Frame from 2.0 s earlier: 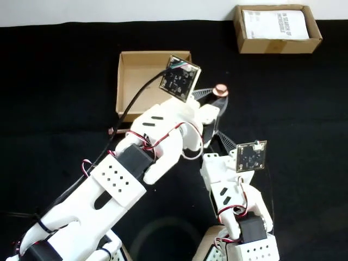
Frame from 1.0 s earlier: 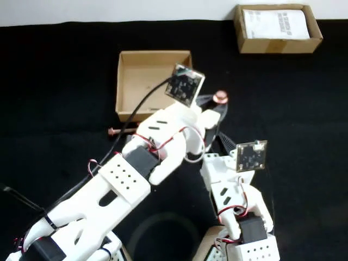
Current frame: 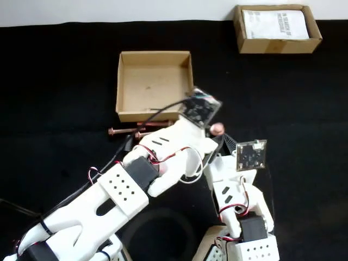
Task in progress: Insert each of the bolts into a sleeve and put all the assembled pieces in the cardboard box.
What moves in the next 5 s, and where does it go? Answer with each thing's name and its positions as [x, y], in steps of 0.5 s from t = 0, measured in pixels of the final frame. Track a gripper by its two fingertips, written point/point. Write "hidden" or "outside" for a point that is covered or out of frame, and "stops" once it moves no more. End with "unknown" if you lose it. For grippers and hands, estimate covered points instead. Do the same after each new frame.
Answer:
copper bolt: [216, 138] [219, 137] [209, 118] [196, 93] hidden hidden hidden hidden hidden hidden hidden
black sleeve: [216, 139] [219, 136] [209, 115] [194, 89] hidden hidden hidden hidden hidden hidden hidden
left gripper: [209, 123]/[223, 135] [184, 120]/[192, 126] [136, 123]/[141, 125] [77, 131]/[81, 132] [73, 150]/[77, 151] stops
right gripper: [210, 135]/[222, 134] [210, 132]/[225, 131] [201, 112]/[216, 110] [181, 89]/[192, 82] [164, 101]/[168, 92] [161, 106]/[162, 97] [160, 108]/[163, 96] [161, 126]/[170, 113] [162, 139]/[171, 127] [162, 144]/[170, 133] [161, 141]/[168, 131]

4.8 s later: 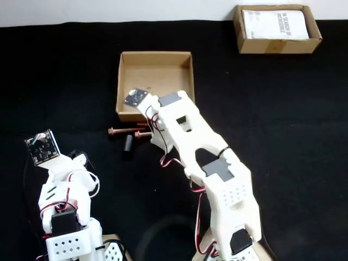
left gripper: [75, 152]/[79, 153] [75, 152]/[79, 153] [75, 152]/[79, 153] [86, 143]/[91, 144] [101, 132]/[107, 133] [130, 124]/[138, 126] [137, 129]/[152, 131] [137, 131]/[153, 130] [138, 132]/[156, 130] [138, 132]/[157, 130] [136, 132]/[154, 129]
right gripper: [162, 146]/[170, 135] [160, 134]/[166, 126] [160, 112]/[167, 105] [178, 111]/[187, 106] [200, 116]/[210, 113] [241, 134]/[252, 135] [247, 150]/[258, 152] [245, 149]/[256, 151] [244, 151]/[254, 152] [242, 154]/[253, 155] [242, 154]/[252, 154]

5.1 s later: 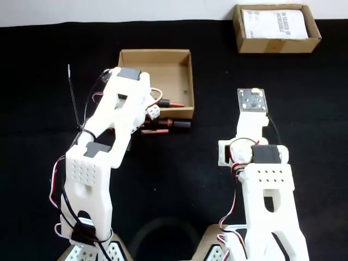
copper bolt: [150, 132] [148, 134] [148, 134] [148, 134] [148, 134] [145, 136] [145, 128] [145, 119] [154, 112] [179, 105] [195, 105]
black sleeve: hidden hidden hidden hidden hidden hidden hidden hidden [211, 145] [202, 145] [196, 145]
black sleeve: [128, 143] hidden hidden hidden hidden hidden hidden hidden [97, 156] hidden hidden
left gripper: [135, 132]/[153, 129] [133, 135]/[145, 134] [134, 132]/[147, 134] [142, 123]/[164, 115] [139, 132]/[153, 125] [129, 135]/[134, 130] [132, 122]/[139, 119] [136, 108]/[144, 107] [149, 98]/[158, 99] [176, 94]/[186, 98] [193, 94]/[203, 99]
right gripper: [241, 154]/[252, 154] [241, 154]/[252, 154] [241, 154]/[252, 154] [241, 154]/[252, 154] [243, 154]/[254, 154] [243, 154]/[254, 154] [229, 152]/[242, 151] [216, 150]/[229, 148] [204, 148]/[218, 145] [194, 146]/[209, 143] [189, 145]/[204, 142]

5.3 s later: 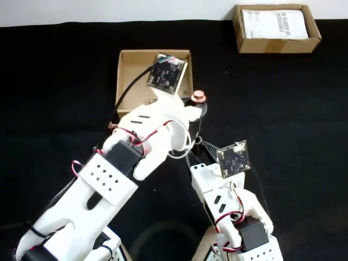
copper bolt: [197, 111] [201, 114] [200, 115] [198, 120] [196, 125] [196, 136] [203, 144] [208, 129] [191, 108] hidden hidden
black sleeve: [196, 145] [196, 145] [196, 145] [196, 145] [196, 145] [196, 145] [202, 145] [208, 126] hidden hidden hidden
left gripper: [194, 98]/[205, 103] [198, 101]/[210, 107] [195, 102]/[207, 107] [192, 106]/[204, 111] [190, 112]/[202, 118] [186, 121]/[203, 133] [177, 127]/[197, 139] [133, 128]/[145, 132] [81, 133]/[86, 135] [65, 138]/[70, 139] [65, 140]/[70, 141]
right gripper: [189, 145]/[204, 142] [189, 145]/[204, 142] [188, 145]/[203, 142] [188, 145]/[203, 142] [188, 145]/[203, 142] [188, 145]/[203, 142] [194, 144]/[209, 142] [199, 126]/[215, 125] [185, 108]/[197, 103] [173, 99]/[181, 92] [169, 92]/[176, 84]

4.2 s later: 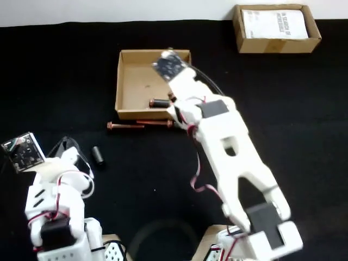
copper bolt: [167, 103] [167, 103] [166, 104] [166, 104] [166, 104] [166, 104] [165, 102] [163, 97] stops
black sleeve: [162, 103] [161, 103] [161, 103] [160, 103] [160, 103] [160, 103] [159, 102] [157, 98] stops
copper bolt: [179, 102] hidden hidden hidden [171, 82] hidden hidden hidden [164, 89] stops
black sleeve: hidden hidden hidden hidden [166, 80] hidden hidden hidden [159, 89] stops
open shallow cardboard box: [154, 84] [154, 84] [154, 84] [154, 84] [154, 84] [154, 84] [153, 84] [148, 82] stops
right gripper: [176, 103]/[184, 96] [171, 97]/[179, 89] [167, 90]/[173, 81] [164, 87]/[171, 77] [174, 116]/[181, 103] [180, 132]/[186, 118] [179, 127]/[184, 113] [179, 122]/[183, 110] [180, 119]/[184, 109] [181, 100]/[187, 91] [189, 82]/[199, 74]

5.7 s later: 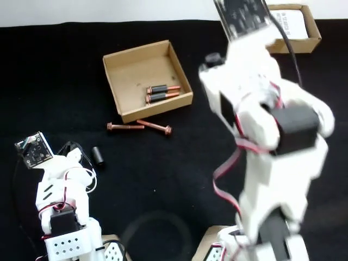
copper bolt: [154, 126] [154, 126] [154, 126] [154, 126] [154, 126] [154, 126] [154, 126] [155, 125] [164, 105] hidden [205, 68]
black sleeve: [214, 62] [259, 100] [304, 137] [330, 156] [342, 162] [340, 157] [340, 157] [340, 157] [328, 151] [277, 132] [244, 126]
left gripper: [69, 142]/[74, 143] [79, 142]/[86, 143] [89, 142]/[97, 144] [122, 121]/[129, 127] [150, 118]/[148, 134] [154, 123]/[152, 142] [159, 122]/[157, 134] [160, 123]/[158, 130] [169, 101]/[170, 108] [188, 77]/[195, 83] [206, 55]/[217, 62]
right gripper: [205, 67]/[224, 61] [251, 99]/[268, 100] [297, 131]/[312, 138] [324, 148]/[338, 158] [336, 154]/[347, 165] [335, 148]/[347, 162] [335, 148]/[347, 162] [335, 148]/[347, 162] [321, 143]/[337, 152] [269, 125]/[285, 130] [235, 120]/[252, 122]

